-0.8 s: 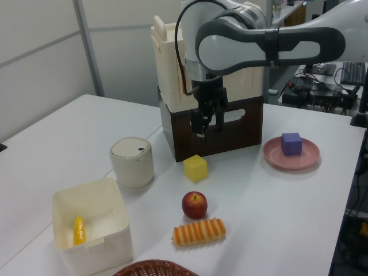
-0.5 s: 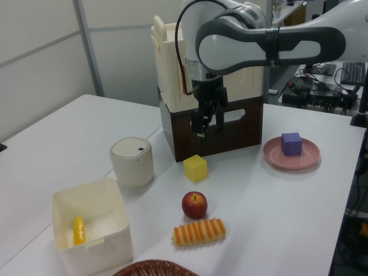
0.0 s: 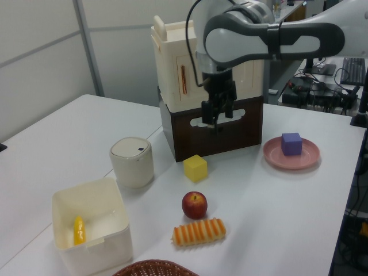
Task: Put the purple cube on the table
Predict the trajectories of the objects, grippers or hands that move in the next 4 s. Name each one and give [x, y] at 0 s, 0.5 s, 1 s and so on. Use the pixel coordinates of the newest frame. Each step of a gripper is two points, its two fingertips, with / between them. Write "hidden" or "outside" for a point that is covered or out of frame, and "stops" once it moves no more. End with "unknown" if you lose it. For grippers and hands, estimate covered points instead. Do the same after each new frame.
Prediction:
purple cube: [292, 144] [292, 144] [292, 144] [292, 144] [292, 144] [290, 141] [267, 140] [223, 177] [212, 186]
gripper: [227, 119]/[213, 135] [258, 99]/[248, 112] [279, 102]/[273, 115] [287, 117]/[285, 129] [289, 134]/[289, 148] [289, 139]/[289, 147] [264, 134]/[263, 142] [227, 153]/[219, 166] [210, 153]/[198, 169]

